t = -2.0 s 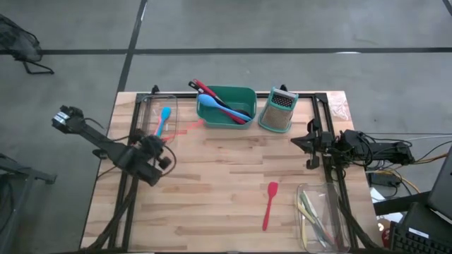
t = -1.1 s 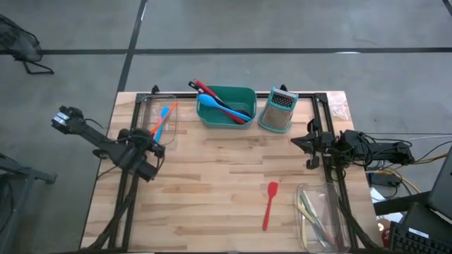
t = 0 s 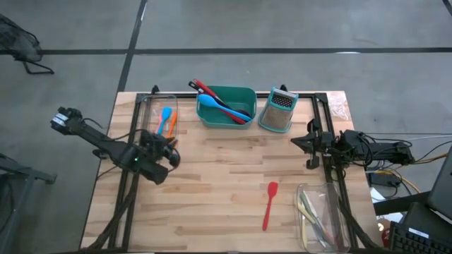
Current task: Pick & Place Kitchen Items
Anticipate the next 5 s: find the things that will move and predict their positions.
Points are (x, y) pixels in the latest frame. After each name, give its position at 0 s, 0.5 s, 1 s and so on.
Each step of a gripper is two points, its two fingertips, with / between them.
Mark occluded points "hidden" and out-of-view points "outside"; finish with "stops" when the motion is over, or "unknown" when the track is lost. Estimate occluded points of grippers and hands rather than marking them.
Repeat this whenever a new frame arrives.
robot's left gripper: (171, 136)/(174, 138) (201, 160)/(202, 163) (215, 178)/(216, 182) (215, 182)/(216, 186) (215, 186)/(216, 190) (203, 182)/(203, 186) (200, 183)/(200, 187) (200, 185)/(199, 189) stops
robot's right gripper: (291, 140)/(291, 140) (291, 140)/(291, 140) (291, 140)/(291, 140) (291, 140)/(291, 140) (287, 143)/(287, 143) (265, 153)/(265, 153) (261, 164)/(263, 162) (266, 192)/(273, 184) (269, 194)/(278, 185) (268, 197)/(277, 190) (268, 193)/(270, 191)

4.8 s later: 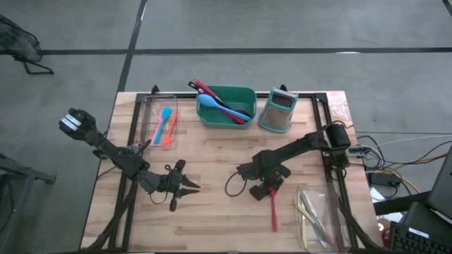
red spatula: (273, 207) (272, 206) (271, 206) (271, 206) (271, 206) (276, 205) (264, 201) (236, 191) (216, 184) (204, 181) (201, 180)
robot's left gripper: (199, 187)/(199, 190) (199, 187)/(199, 190) (199, 187)/(199, 190) (199, 187)/(199, 190) (199, 188)/(198, 191) (199, 188)/(198, 191) (199, 188)/(198, 191) (200, 184)/(200, 187) (201, 176)/(201, 184) (203, 177)/(202, 189) (206, 180)/(206, 190)
robot's right gripper: (268, 194)/(273, 190) (265, 190)/(265, 190) (270, 192)/(270, 191) (269, 193)/(277, 187) (267, 194)/(279, 187) (270, 193)/(276, 190) (260, 192)/(261, 192) (228, 183)/(228, 183) (206, 182)/(206, 182) (197, 178)/(197, 177) (194, 177)/(194, 176)

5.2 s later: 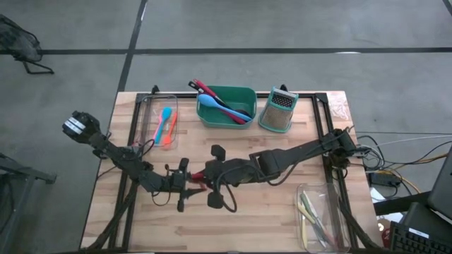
red spatula: (201, 180) (201, 179) (201, 179) (198, 168) (172, 134) (154, 109) (155, 109) (158, 117) (157, 127) stops
robot's left gripper: (206, 182)/(206, 188) (206, 184)/(206, 186) (206, 184)/(206, 186) (204, 173)/(204, 175) (180, 144)/(181, 146) (163, 123)/(164, 123) (158, 125)/(160, 125) (159, 126)/(161, 127) (157, 125)/(163, 127) (169, 124)/(174, 127) (186, 141)/(186, 141)
robot's right gripper: (194, 177)/(194, 176) (194, 178)/(195, 177) (194, 178)/(194, 177) (206, 182)/(207, 175) (225, 190)/(227, 181) (221, 198)/(223, 191) (220, 198)/(221, 194) (220, 198)/(221, 196) (221, 199)/(222, 196) (221, 196)/(222, 193) (212, 196)/(212, 196)

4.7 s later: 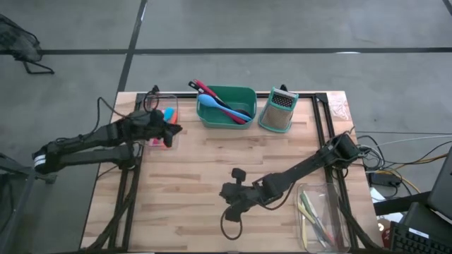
robot's left gripper: (177, 125)/(179, 127) (188, 158)/(188, 158) (183, 173)/(183, 173) (181, 154)/(181, 154) (179, 142)/(179, 142) (175, 141)/(175, 142) stops
robot's right gripper: (220, 194)/(220, 193) (209, 197)/(209, 197) (220, 190)/(220, 190) (247, 171)/(247, 171) (269, 161)/(269, 161) (281, 158)/(281, 158) (288, 156)/(288, 156) stops

